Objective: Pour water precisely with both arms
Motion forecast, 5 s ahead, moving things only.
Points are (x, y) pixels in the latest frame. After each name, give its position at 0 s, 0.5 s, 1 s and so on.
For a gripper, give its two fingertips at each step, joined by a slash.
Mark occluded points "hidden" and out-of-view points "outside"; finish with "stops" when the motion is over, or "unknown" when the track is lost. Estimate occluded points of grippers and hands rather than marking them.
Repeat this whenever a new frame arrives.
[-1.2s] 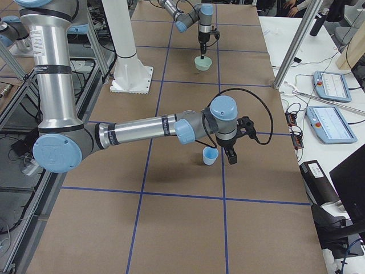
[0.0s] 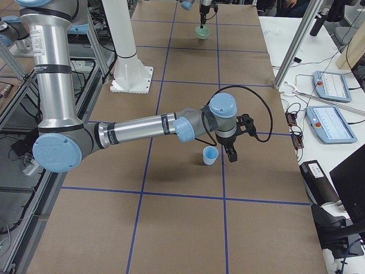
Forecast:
robot's left gripper: (202, 29)/(202, 29) (202, 29)/(202, 29) (202, 26)/(203, 28) (206, 14)/(207, 18) (207, 6)/(207, 9) (210, 0)/(210, 5) outside/(212, 4) outside/(211, 3) stops
robot's right gripper: (224, 142)/(232, 159) (224, 140)/(232, 157) (224, 139)/(232, 156) (222, 142)/(229, 159) (219, 147)/(223, 165) (215, 152)/(219, 170) (214, 160)/(216, 178) (213, 164)/(215, 182) (213, 164)/(214, 184) (214, 161)/(215, 180) (214, 161)/(216, 179)

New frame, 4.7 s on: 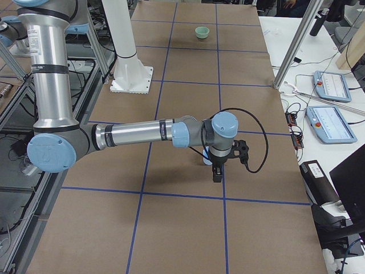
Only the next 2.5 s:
robot's left gripper: outside/(209, 2) outside/(209, 2) outside/(209, 2) outside/(205, 1) outside/(198, 1) outside/(198, 1)

